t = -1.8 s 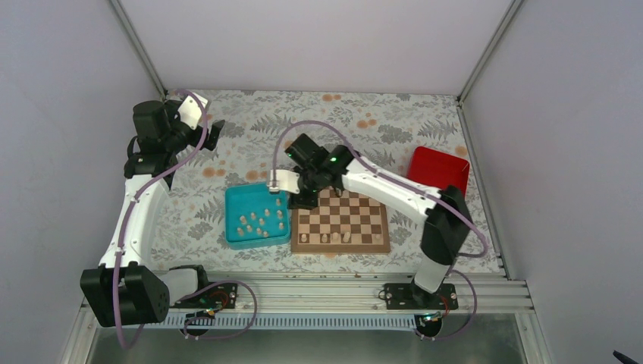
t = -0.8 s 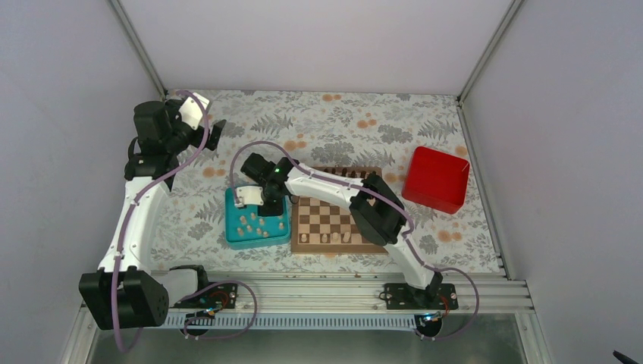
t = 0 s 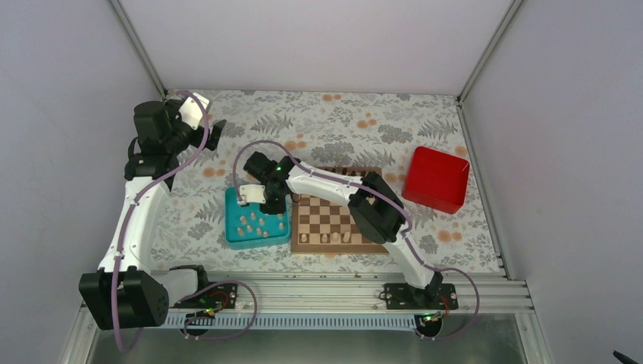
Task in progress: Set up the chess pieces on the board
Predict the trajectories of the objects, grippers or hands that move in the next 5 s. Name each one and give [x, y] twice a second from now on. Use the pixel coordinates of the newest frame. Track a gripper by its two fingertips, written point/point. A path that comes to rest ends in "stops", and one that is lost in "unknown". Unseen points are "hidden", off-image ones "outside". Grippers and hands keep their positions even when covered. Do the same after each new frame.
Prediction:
robot's right gripper: [267, 211]/[266, 204] [267, 210]/[266, 208] [288, 192]/[288, 190] [313, 219]/[313, 217] [307, 226]/[307, 224] [304, 227]/[304, 224] [302, 228]/[302, 217] [268, 190]/[268, 179] [261, 205]/[261, 197] [261, 222]/[260, 215] [261, 224]/[260, 216]

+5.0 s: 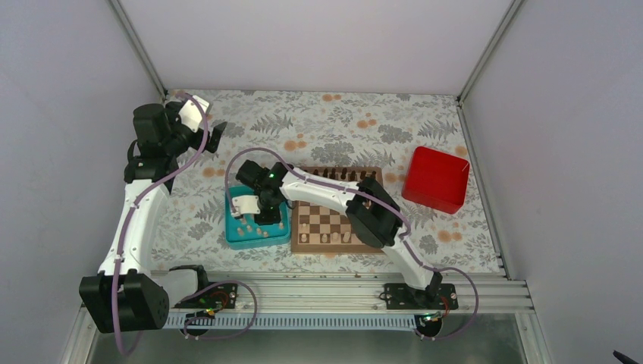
robot's right gripper: [261, 224]/[260, 216] [262, 224]/[261, 221] [275, 206]/[275, 203] [319, 221]/[319, 219] [314, 226]/[314, 224] [314, 228]/[314, 225] [308, 221]/[309, 210] [259, 208]/[259, 197] [257, 218]/[256, 206] [254, 219]/[254, 207] [254, 221]/[253, 213]

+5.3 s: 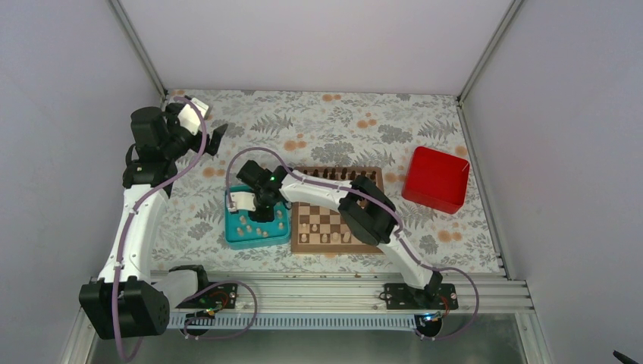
robot's right gripper: [252, 218]/[252, 216] [267, 201]/[267, 199] [318, 217]/[319, 215] [325, 225]/[325, 223] [325, 228]/[325, 226] [324, 231]/[325, 222] [289, 191]/[291, 178] [254, 211]/[253, 198] [246, 217]/[245, 205] [242, 222]/[240, 210] [242, 222]/[241, 215]

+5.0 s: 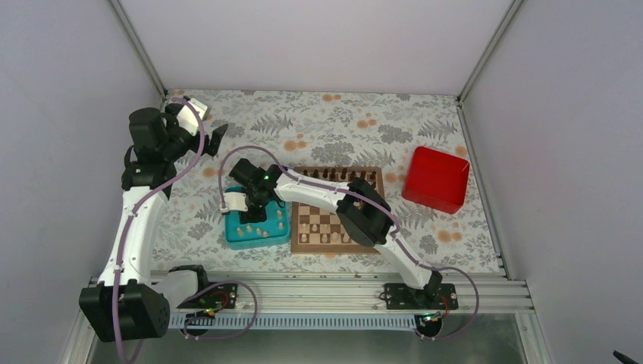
robot's right gripper: [242, 223]/[241, 214] [245, 218]/[245, 217] [295, 172]/[295, 170] [316, 215]/[316, 213] [315, 231]/[315, 229] [314, 235]/[314, 234] [313, 237]/[313, 234] [310, 235]/[310, 226] [263, 209]/[262, 197] [240, 224]/[238, 212] [238, 231]/[235, 219]

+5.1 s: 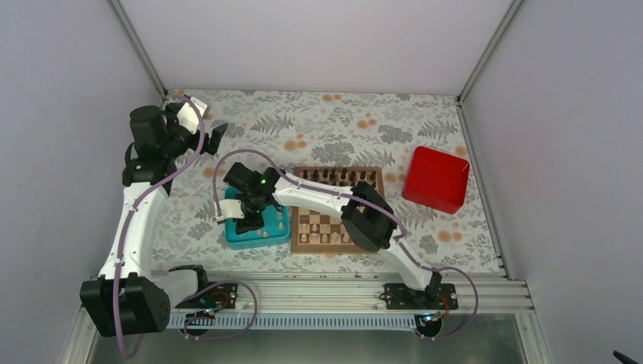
robot's right gripper: [238, 233]/[235, 221] [239, 236]/[237, 227] [239, 232]/[239, 229] [274, 197]/[274, 194] [345, 211]/[345, 209] [353, 229]/[354, 227] [353, 232]/[354, 229] [354, 236]/[355, 233] [355, 237]/[355, 234] [355, 239]/[356, 232] [346, 212]/[349, 198]

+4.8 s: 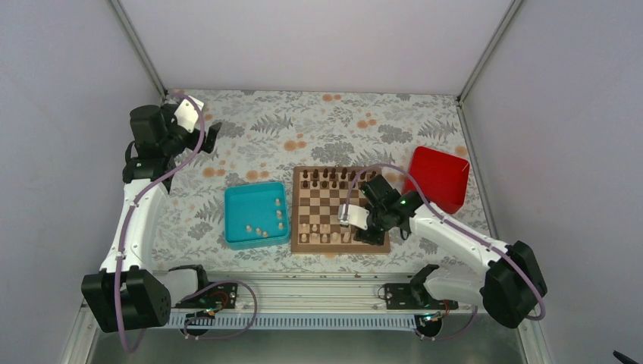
light wooden knight: [279, 214] [279, 214] [279, 214] [279, 214] hidden hidden hidden hidden hidden [367, 236] [367, 237]
robot's right gripper: [356, 238]/[357, 227] [312, 187]/[315, 171] [265, 211]/[265, 197] [275, 209]/[274, 198] [281, 216]/[280, 205] [280, 215]/[280, 208] [280, 213]/[280, 211] [299, 180]/[299, 178] [363, 213]/[363, 211] [368, 234]/[368, 232] [367, 235]/[367, 233]

